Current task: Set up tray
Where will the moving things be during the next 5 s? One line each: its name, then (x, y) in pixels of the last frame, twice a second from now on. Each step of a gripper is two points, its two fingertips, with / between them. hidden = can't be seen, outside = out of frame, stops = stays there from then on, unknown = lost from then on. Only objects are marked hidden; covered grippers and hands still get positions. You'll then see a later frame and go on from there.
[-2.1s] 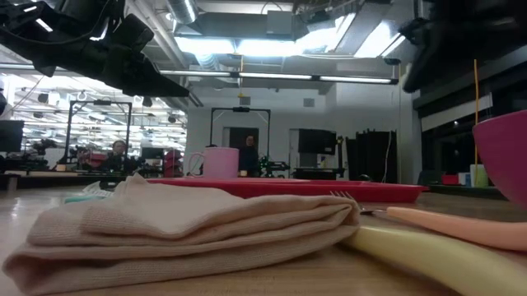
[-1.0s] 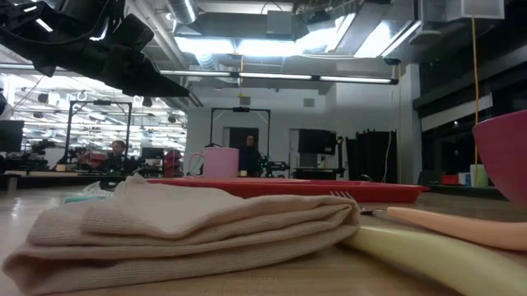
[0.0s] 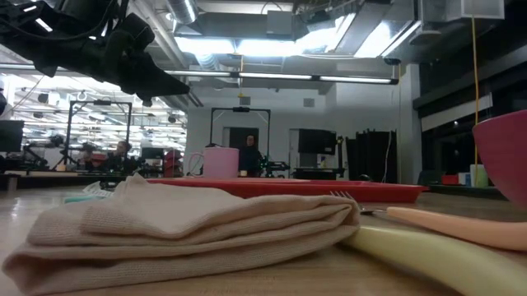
magenta bowl: (509, 158) (509, 158) (509, 158) (509, 158) (509, 158) (508, 157) (497, 160) (491, 150) (463, 91) (409, 52) (352, 56)
robot's right gripper: outside outside outside outside outside outside outside outside outside (478, 13)/(475, 14) (399, 38)/(397, 39)

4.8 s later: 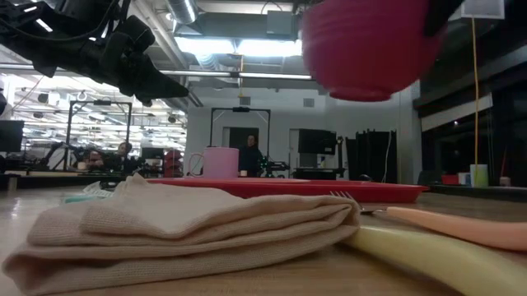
magenta bowl: (373, 45) (321, 72) (277, 97) (264, 117) (251, 137) (251, 151) (251, 151) (252, 152) (253, 153) (253, 153) (252, 159)
robot's left gripper: (187, 93)/(187, 92) (187, 93)/(187, 93) (187, 93)/(187, 93) (189, 88)/(189, 88) (186, 70)/(186, 70) stops
robot's right gripper: (429, 24)/(427, 24) (334, 66)/(332, 66) (293, 81)/(293, 81) (271, 101)/(270, 101) (267, 130)/(266, 130) (265, 144)/(265, 144) (264, 144)/(263, 144) (264, 144)/(264, 144) (265, 145)/(265, 145) (265, 144)/(265, 144) (264, 153)/(263, 152)

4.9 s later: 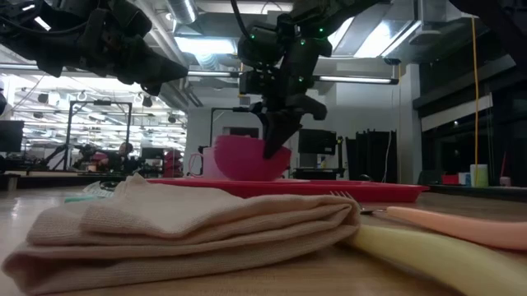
robot's right gripper: (265, 153)/(264, 153) (265, 153)/(263, 152) (260, 151)/(258, 151) (257, 150)/(256, 150) (259, 150)/(254, 149) (256, 145)/(250, 144) (249, 122)/(244, 122) (263, 81)/(258, 83) (261, 73)/(260, 74) (262, 87)/(261, 87) (286, 70)/(286, 70)

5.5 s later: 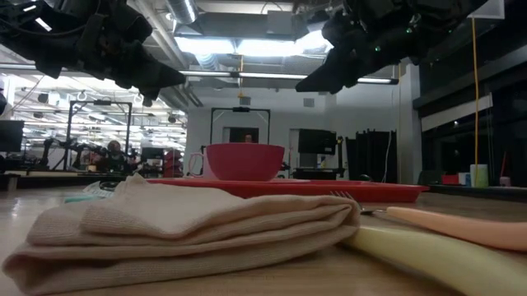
robot's left gripper: (184, 79)/(184, 78) (184, 79)/(184, 79) (186, 81)/(186, 81) (182, 55)/(182, 55) (175, 51)/(175, 51) stops
robot's right gripper: (295, 83)/(295, 84) (292, 73)/(292, 73) (310, 53)/(310, 53) (317, 53)/(317, 53) (276, 68)/(275, 68) outside outside (313, 78)/(287, 79) (324, 160)/(284, 140) (347, 195)/(302, 165) (374, 211)/(326, 179)

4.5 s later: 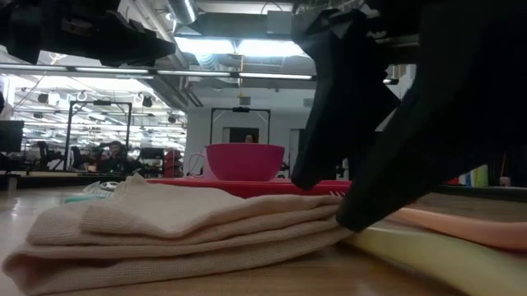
folded beige napkin: (177, 234) (177, 234) (176, 234) (172, 233) (167, 232) (168, 233) (168, 232) (161, 230) (150, 229) (142, 226) (137, 223)
yellow-handled knife: (416, 248) (415, 242) (414, 237) (412, 233) stops
robot's right gripper: (349, 196)/(304, 167) (374, 211)/(325, 179) (372, 228)/(326, 191) (357, 221)/(314, 182) (338, 210)/(298, 172) (351, 237)/(306, 193) (324, 228)/(287, 183) (307, 223)/(272, 176) (294, 218)/(260, 170) (264, 221)/(239, 187) (242, 201)/(240, 198)

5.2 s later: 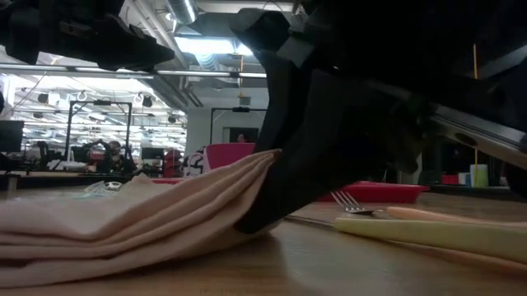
folded beige napkin: (136, 223) (195, 161) (231, 116) (256, 92) (290, 79) (324, 67) (333, 86) (337, 113) (338, 135) (338, 151) (338, 166)
robot's right gripper: (243, 202)/(242, 200) (257, 98)/(256, 98) (257, 20)/(256, 20) outside outside outside (354, 41)/(354, 41) (342, 67)/(343, 67) (336, 89)/(336, 89) (333, 145)/(334, 145) (340, 154)/(340, 154)

